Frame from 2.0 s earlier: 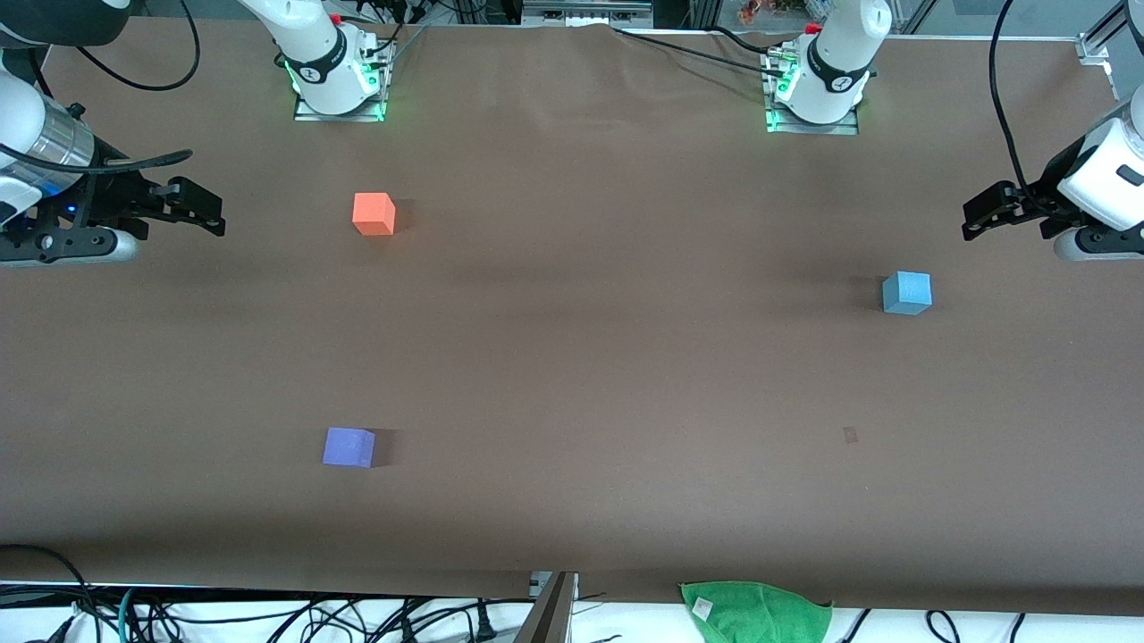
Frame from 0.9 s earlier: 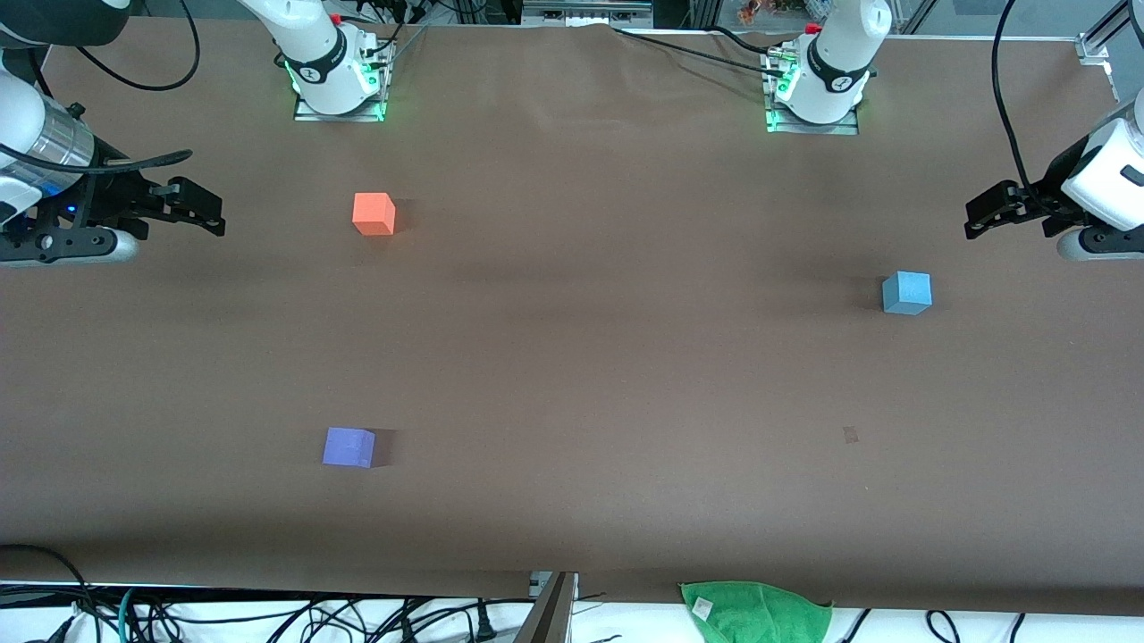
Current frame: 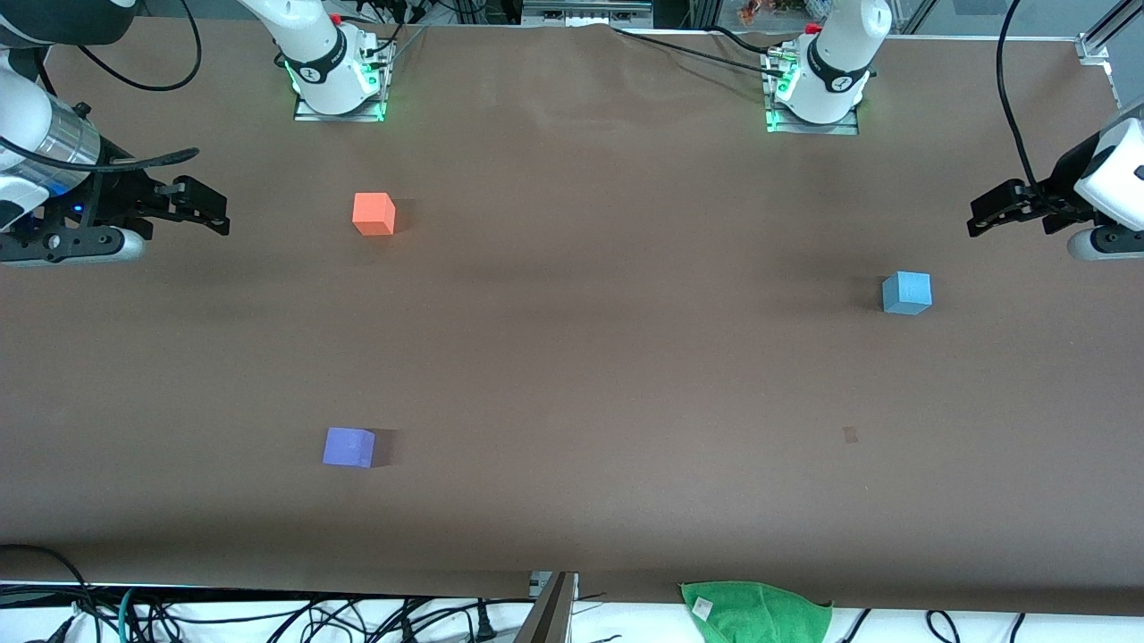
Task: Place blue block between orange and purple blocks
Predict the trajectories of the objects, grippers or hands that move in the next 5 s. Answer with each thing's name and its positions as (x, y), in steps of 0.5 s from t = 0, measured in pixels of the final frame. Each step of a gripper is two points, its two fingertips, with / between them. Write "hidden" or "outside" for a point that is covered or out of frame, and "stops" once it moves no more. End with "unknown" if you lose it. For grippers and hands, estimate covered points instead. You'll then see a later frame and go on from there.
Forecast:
robot's left gripper: (973, 229)/(1042, 226) (976, 228)/(1044, 224) (978, 228)/(1046, 224) (978, 228)/(1046, 224) (978, 228)/(1046, 224) (977, 227)/(1045, 223) (965, 233)/(1029, 229) (934, 294)/(986, 296) (898, 294)/(948, 300) (892, 292)/(940, 300) (887, 292)/(927, 298)

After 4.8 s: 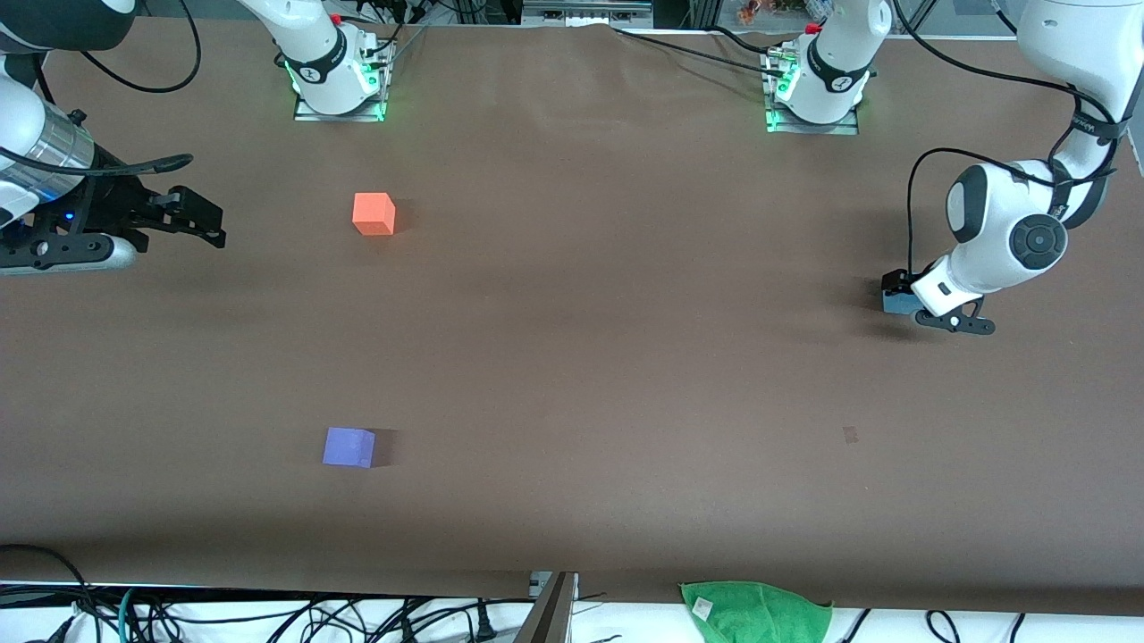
light blue block: (906, 293) (897, 295) (801, 291) hidden hidden hidden hidden (606, 300) stops
robot's left gripper: (887, 291)/(934, 299) (882, 293)/(911, 299) (787, 285)/(819, 291) (616, 278)/(646, 280) (586, 297)/(621, 299) (627, 283)/(681, 283) (786, 270)/(851, 268) (949, 240)/(1020, 254) (948, 236)/(1020, 251) (959, 233)/(1032, 246) (958, 229)/(1031, 242)
robot's right gripper: (144, 241)/(216, 237) (144, 241)/(216, 237) (144, 241)/(216, 237) (144, 241)/(216, 237) (144, 241)/(216, 237) (147, 244)/(219, 240) (221, 286)/(286, 278) (306, 293)/(365, 279) (459, 294)/(513, 287) (559, 283)/(609, 280) (583, 287)/(631, 284)

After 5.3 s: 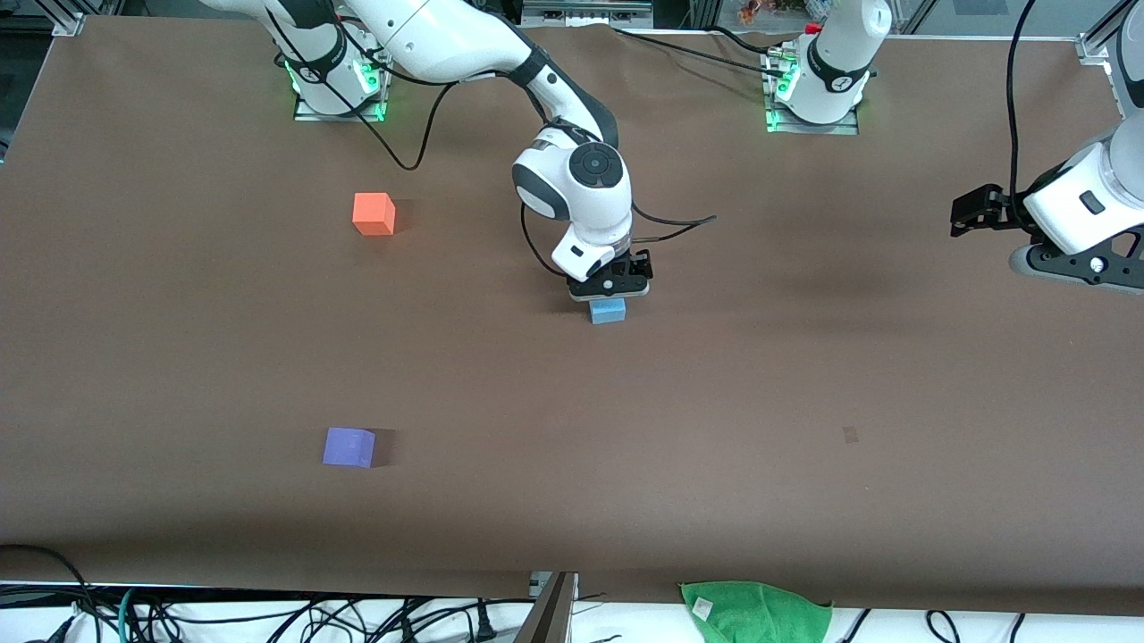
light blue block: (606, 300) (606, 300) (607, 305) (608, 311) (520, 315) (428, 320) (367, 322) stops
robot's left gripper: (957, 229)/(1029, 242) (958, 227)/(1030, 240) (964, 222)/(1036, 234) (973, 223)/(1046, 234) (985, 221)/(1059, 230) (986, 212)/(1061, 222) stops
robot's right gripper: (586, 288)/(632, 285) (582, 294)/(628, 290) (588, 298)/(624, 294) (592, 305)/(619, 303) (510, 319)/(541, 319) (364, 325)/(393, 324) (351, 315)/(378, 315) (340, 315)/(367, 315) (332, 313)/(372, 315) (313, 324)/(362, 325) (269, 300)/(327, 301)

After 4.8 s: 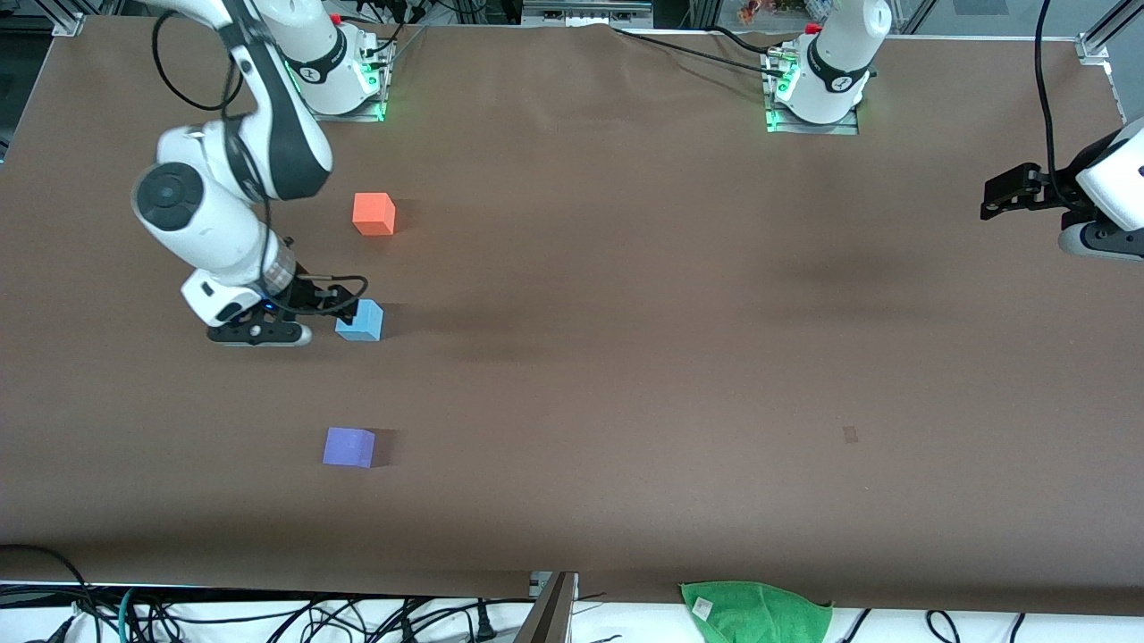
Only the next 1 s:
robot's right gripper: (289, 315)/(343, 316) (213, 240)/(279, 239) (151, 213)/(222, 206)

